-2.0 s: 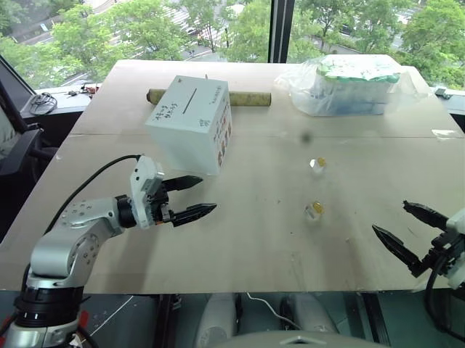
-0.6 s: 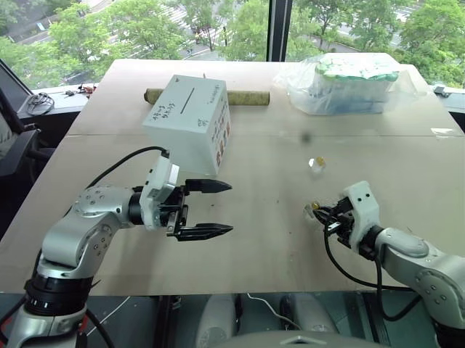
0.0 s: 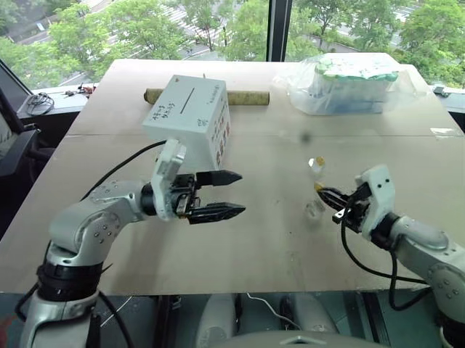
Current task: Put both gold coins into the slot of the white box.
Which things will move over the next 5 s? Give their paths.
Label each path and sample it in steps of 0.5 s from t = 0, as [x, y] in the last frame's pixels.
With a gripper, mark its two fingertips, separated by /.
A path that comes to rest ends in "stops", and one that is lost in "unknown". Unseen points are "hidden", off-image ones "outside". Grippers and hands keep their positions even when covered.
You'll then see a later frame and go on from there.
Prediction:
gold coin: [319, 188] [277, 180] [270, 183] [265, 174] [240, 126] hidden hidden hidden hidden hidden hidden
left gripper: [243, 177]/[246, 209] [270, 168]/[273, 184] [276, 174]/[277, 186] [271, 169]/[270, 174] [243, 118]/[242, 121] [173, 64]/[176, 65] [179, 83]/[182, 84] [187, 91]/[190, 93] [187, 95]/[190, 96] [185, 96]/[190, 98] [193, 94]/[227, 103]
right gripper: [317, 191]/[320, 189] [277, 184]/[280, 180] [270, 188]/[274, 182] [268, 188]/[274, 178] [279, 181]/[295, 151] [323, 150]/[342, 112] [329, 150]/[347, 109] [333, 150]/[350, 109] [333, 147]/[352, 106] [335, 145]/[354, 104] [335, 146]/[356, 107]

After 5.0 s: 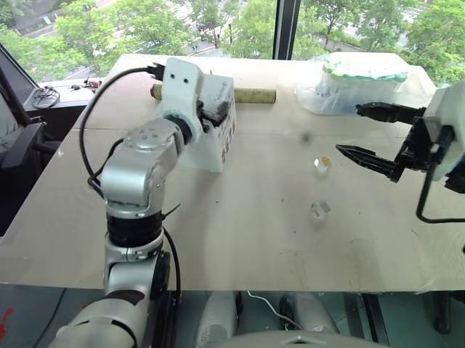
gold coin: [325, 161] [321, 160] [321, 160] [320, 159] [309, 143] [292, 125] [276, 131] [279, 130] [279, 132] [278, 134] [267, 128]
left gripper: [193, 94]/[227, 103] [246, 130]/[266, 156] [247, 146]/[263, 174] [248, 162]/[261, 193] [255, 150]/[268, 173] [263, 134]/[277, 149] [271, 130]/[284, 140] [277, 136]/[283, 141] [277, 139]/[282, 143] [277, 141]/[282, 145] [264, 133]/[268, 137]
right gripper: [335, 146]/[356, 107] [325, 155]/[341, 135] [321, 157]/[331, 146] [317, 160]/[320, 157] [307, 143]/[310, 140] [289, 124]/[294, 120] [273, 133]/[278, 128] [275, 130]/[281, 125] [275, 132]/[281, 127] [275, 134]/[281, 129] [281, 145]/[293, 131]

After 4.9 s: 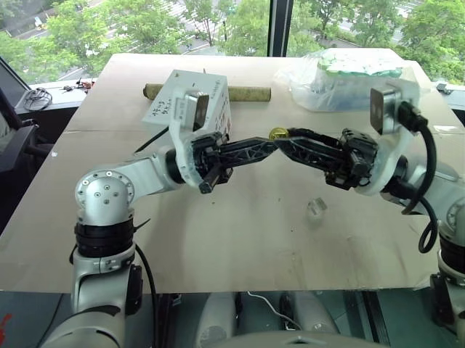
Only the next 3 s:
gold coin: [279, 136] [220, 98] [183, 79] [189, 88] [193, 95] hidden hidden
left gripper: [276, 141]/[280, 145] [217, 102]/[221, 105] [180, 82]/[184, 84] [186, 92]/[190, 93] [189, 97]/[193, 99] [197, 99]/[213, 107] [219, 124]/[235, 135]
right gripper: [275, 142]/[286, 130] [308, 156]/[322, 132] [332, 167]/[346, 135] [336, 172]/[349, 139] [339, 174]/[351, 140] [339, 167]/[353, 133] [339, 147]/[356, 112]

